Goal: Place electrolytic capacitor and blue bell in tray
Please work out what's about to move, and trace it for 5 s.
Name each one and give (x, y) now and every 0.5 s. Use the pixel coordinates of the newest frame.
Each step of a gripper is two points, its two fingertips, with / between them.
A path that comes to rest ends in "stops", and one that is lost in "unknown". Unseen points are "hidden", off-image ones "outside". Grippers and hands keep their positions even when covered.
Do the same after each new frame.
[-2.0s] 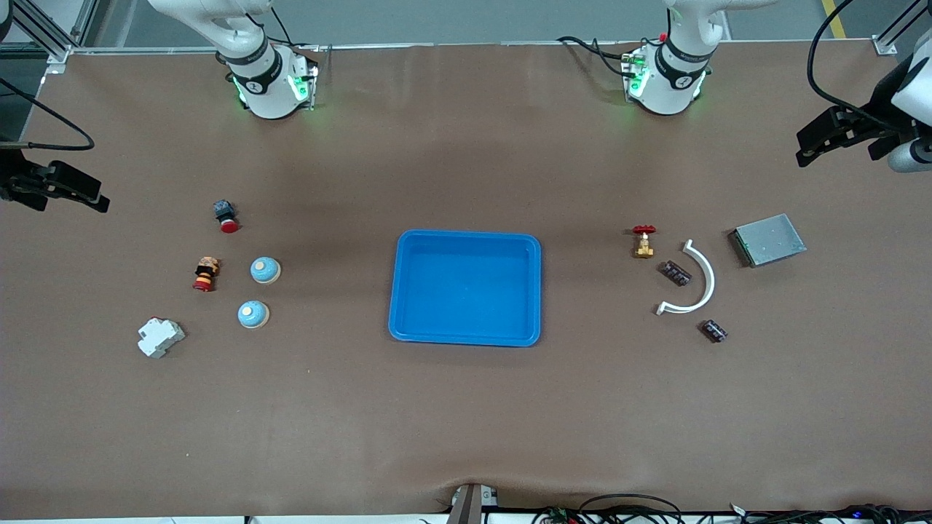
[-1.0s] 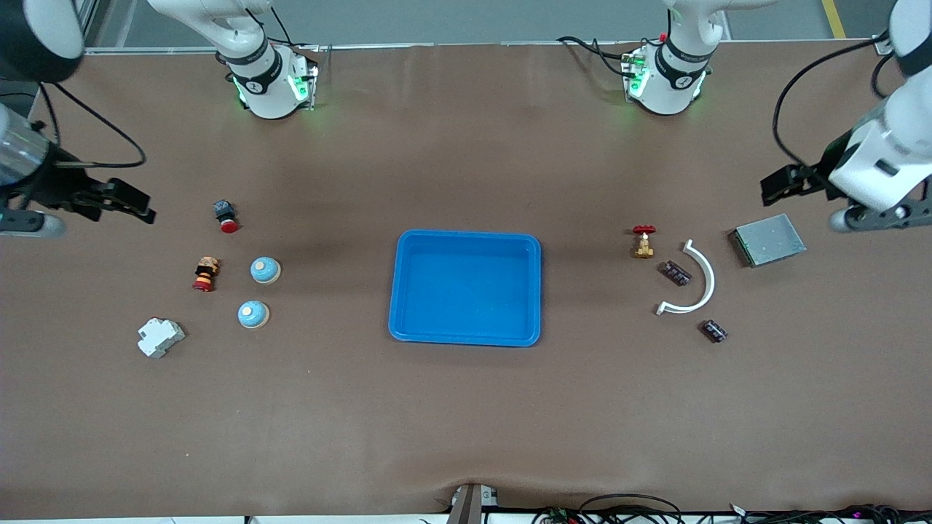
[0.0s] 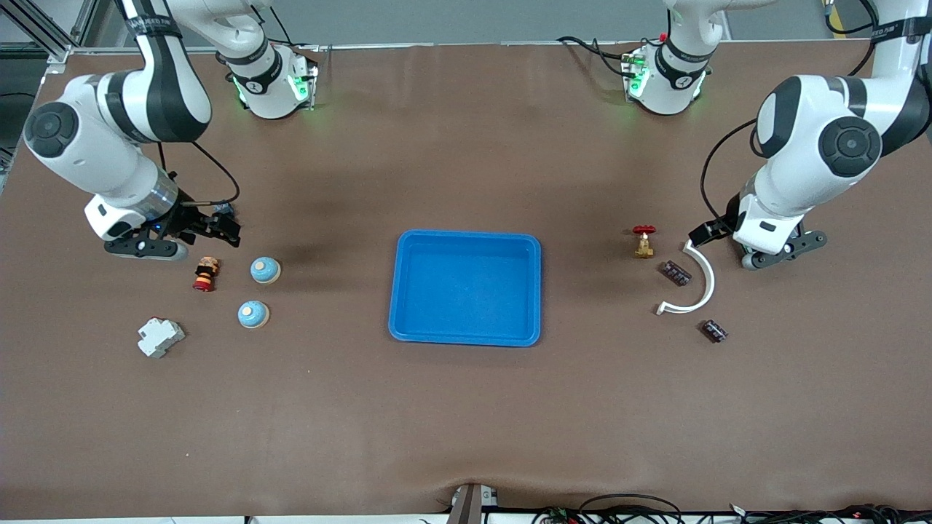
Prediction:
blue bell: (265, 269) (265, 269) (265, 269) (265, 269) (266, 269) (286, 263) (308, 257) (356, 248) (401, 255) (412, 259) (423, 263)
black electrolytic capacitor: (676, 272) (676, 272) (676, 272) (676, 272) (676, 272) (677, 276) (676, 280) (635, 280) (553, 266) (538, 265) (523, 263)
robot's left gripper: (697, 243)/(738, 228) (673, 259)/(705, 236) (665, 268)/(689, 247) (662, 280)/(680, 260) (668, 280)/(685, 263) (674, 284)/(688, 269) (678, 289)/(686, 280) (632, 287)/(640, 276) (547, 271)/(553, 260) (512, 268)/(517, 257) (511, 281)/(522, 253)
robot's right gripper: (194, 241)/(236, 243) (216, 258)/(254, 261) (233, 273)/(270, 276) (242, 274)/(277, 277) (245, 272)/(278, 274) (253, 272)/(277, 273) (296, 256)/(322, 261) (348, 245)/(373, 254) (392, 252)/(415, 263) (417, 259)/(438, 271) (421, 262)/(442, 274)

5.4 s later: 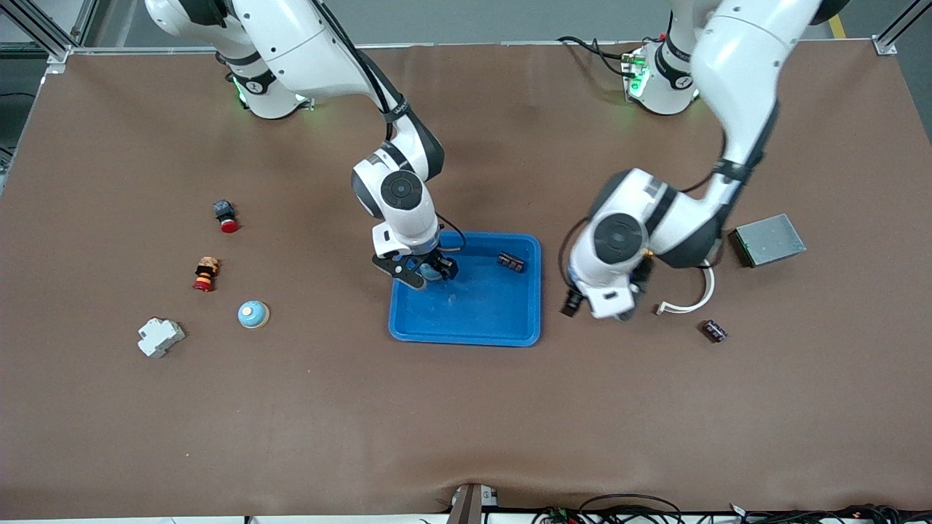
blue bell: (253, 313) (253, 313) (253, 313) (253, 313) (253, 313) (253, 313) (253, 313) (253, 313) (258, 313) (303, 310) (354, 300)
black electrolytic capacitor: (714, 330) (714, 330) (714, 330) (713, 331) (711, 333) (684, 329) (604, 313) (537, 299) (511, 301) stops
robot's left gripper: (568, 303)/(584, 267) (665, 330)/(688, 297) (708, 351)/(735, 326) (708, 347)/(728, 330) (709, 342)/(719, 333) (686, 336)/(696, 327) (606, 320)/(614, 308) (536, 302)/(544, 290) (511, 308)/(516, 296) (507, 325)/(520, 297) (545, 342)/(567, 305)
robot's right gripper: (418, 261)/(445, 276) (413, 257)/(446, 276) (346, 296)/(386, 306) (287, 317)/(329, 321) (237, 324)/(277, 322) (226, 325)/(265, 322) (229, 321)/(267, 318) (231, 320)/(267, 317) (239, 320)/(265, 318) (282, 315)/(307, 316) (344, 299)/(369, 306)

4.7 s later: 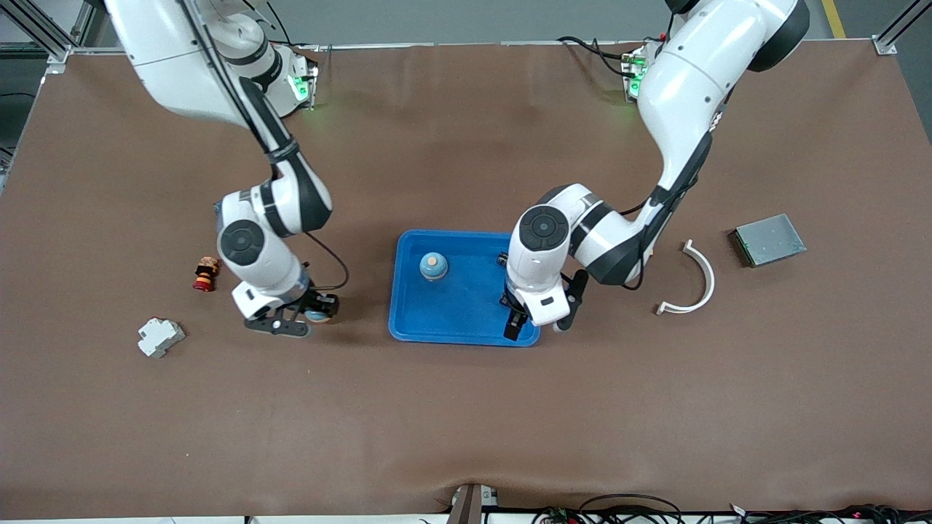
blue bell: (317, 309) (369, 298) (407, 294) (420, 295) (426, 297) stops
robot's left gripper: (512, 331)/(527, 296) (575, 346)/(601, 309) (691, 320)/(737, 292) (752, 280)/(804, 257) (783, 256)/(840, 237) (799, 218)/(861, 202) (820, 190)/(883, 181) (806, 171)/(867, 163) (783, 169)/(845, 161) stops
robot's right gripper: (303, 311)/(328, 314) (358, 295)/(383, 302) (394, 291)/(417, 301) (407, 291)/(430, 302) (414, 292)/(436, 303) (417, 293)/(438, 304) (412, 292)/(441, 307) (405, 289)/(439, 306) (360, 302)/(402, 314) (260, 315)/(306, 319) (168, 300)/(217, 300)

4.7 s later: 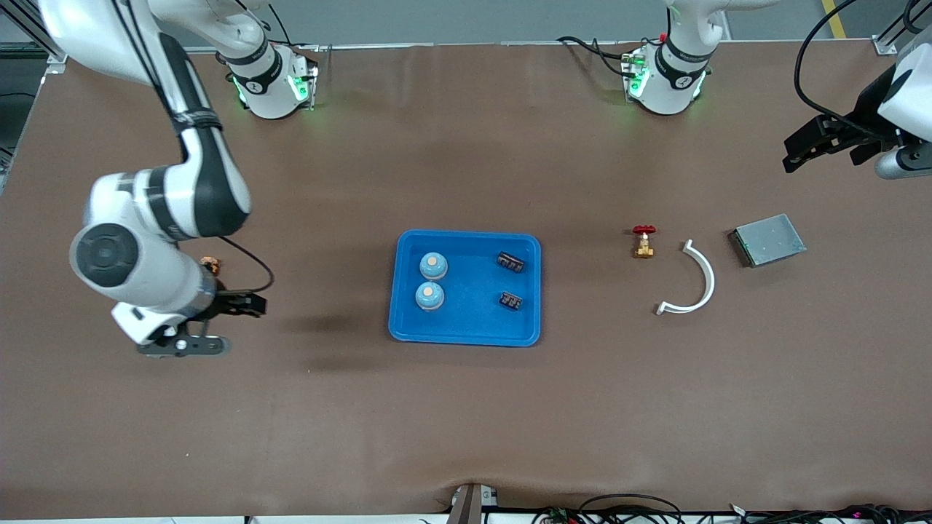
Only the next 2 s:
robot's right gripper: (209, 312)/(257, 313) (138, 281)/(190, 281) (71, 234)/(129, 238) (28, 213)/(90, 219) (21, 205)/(83, 212)

